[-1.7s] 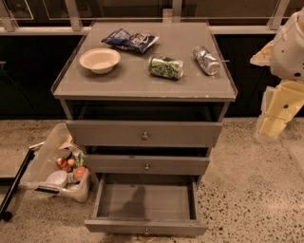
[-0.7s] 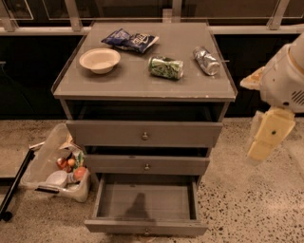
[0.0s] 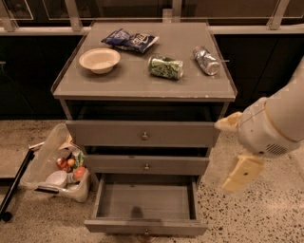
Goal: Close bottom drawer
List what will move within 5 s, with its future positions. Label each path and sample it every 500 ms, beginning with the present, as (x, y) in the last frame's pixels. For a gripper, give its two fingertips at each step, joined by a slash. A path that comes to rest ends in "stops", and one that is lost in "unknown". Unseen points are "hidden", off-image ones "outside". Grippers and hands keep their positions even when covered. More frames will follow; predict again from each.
robot gripper with yellow fingers: (215, 125)/(224, 191) (206, 154)/(207, 177) (206, 164)/(205, 171) (208, 166)/(208, 171) (205, 171)/(204, 176) (202, 178)/(202, 183) (199, 186)/(199, 190) (195, 193)/(195, 196) (189, 198)/(189, 202) (183, 204)/(183, 208) (181, 206)/(181, 210)

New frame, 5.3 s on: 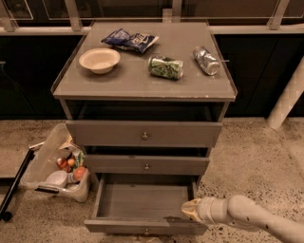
grey wooden drawer: (146, 204) (146, 204) (146, 204) (146, 204) (146, 204) (146, 204) (146, 204) (146, 203) (147, 202) (147, 198) (147, 194)
robot gripper with yellow fingers: (182, 206)/(182, 210) (179, 212)/(179, 215) (175, 219)/(175, 222) (172, 226)/(172, 230) (168, 234)/(168, 237) (167, 234)/(167, 238) (167, 233)/(167, 237) (167, 232)/(168, 238) (168, 226)/(169, 241) (170, 219)/(170, 241) (167, 213)/(166, 228)

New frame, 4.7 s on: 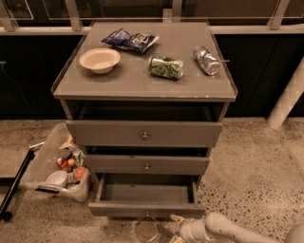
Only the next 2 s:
grey wooden drawer: (147, 195) (147, 194) (147, 191) (147, 187) (147, 183)
robot gripper with yellow fingers: (171, 216)/(169, 241) (165, 211)/(164, 220) (164, 205)/(164, 207) (165, 197)/(165, 200) (167, 190)/(167, 192)

